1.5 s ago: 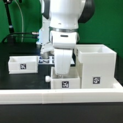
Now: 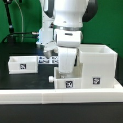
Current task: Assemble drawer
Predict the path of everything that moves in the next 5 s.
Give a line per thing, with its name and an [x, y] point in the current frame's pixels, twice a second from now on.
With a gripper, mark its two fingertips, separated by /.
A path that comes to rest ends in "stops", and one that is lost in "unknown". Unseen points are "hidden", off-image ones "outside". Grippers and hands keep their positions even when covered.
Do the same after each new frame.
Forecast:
white drawer with knob: [68, 80] [68, 80] [68, 80] [68, 80] [68, 80] [68, 80] [68, 80] [74, 80] [83, 79] [91, 79] [91, 79]
gripper: [63, 78]/[63, 74] [60, 70]/[60, 63] [46, 65]/[46, 58] [45, 70]/[45, 62] [40, 75]/[40, 66] [32, 76]/[34, 66] [41, 80]/[42, 69] [51, 80]/[53, 69] [61, 80]/[63, 69] [68, 79]/[69, 68] [58, 73]/[60, 63]

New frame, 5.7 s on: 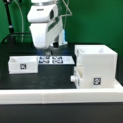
gripper: [49, 55]/[55, 48] [49, 55]/[55, 48] [49, 55]/[55, 48] [49, 55]/[55, 48] [37, 52]/[49, 47] [34, 52]/[50, 48] [29, 56]/[46, 54] [29, 56]/[46, 55] [31, 62]/[48, 61] [27, 66]/[43, 65] [31, 65]/[37, 65]

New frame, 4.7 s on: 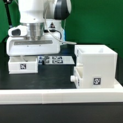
white drawer with knob: [23, 65] [22, 65] [23, 65] [27, 62] [31, 60] [35, 60] [40, 61] [45, 62] [47, 62] [51, 63] [55, 64]
gripper: [27, 66]/[41, 65] [33, 65]/[36, 65] [34, 65]/[35, 65] [40, 62]/[41, 62] [42, 58]/[43, 58] [42, 58]/[43, 57] [42, 58]/[42, 58] [41, 59]/[41, 59] [42, 60]/[42, 59] [45, 60]/[45, 60] [50, 61]/[50, 61]

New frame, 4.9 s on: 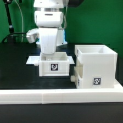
white drawer with knob: [54, 64] [61, 64] [62, 65] [63, 66] [65, 65] [69, 65] [72, 66] [75, 66] stops
gripper: [49, 61]/[49, 61] [55, 62]/[55, 61] [56, 63]/[56, 63] [58, 63]/[58, 62] [58, 63]/[58, 62] [62, 63]/[62, 63] [65, 63]/[65, 63] [68, 63]/[67, 63] [69, 59]/[66, 54] [52, 52]/[51, 46] [43, 57]/[42, 50]

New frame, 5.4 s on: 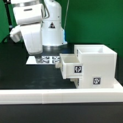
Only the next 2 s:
white drawer with knob: [76, 66] [78, 66] [88, 66] [90, 65] [92, 65]
gripper: [40, 62]/[39, 54] [53, 63]/[54, 55] [64, 65]/[65, 56] [67, 64]/[70, 55] [61, 62]/[64, 53]

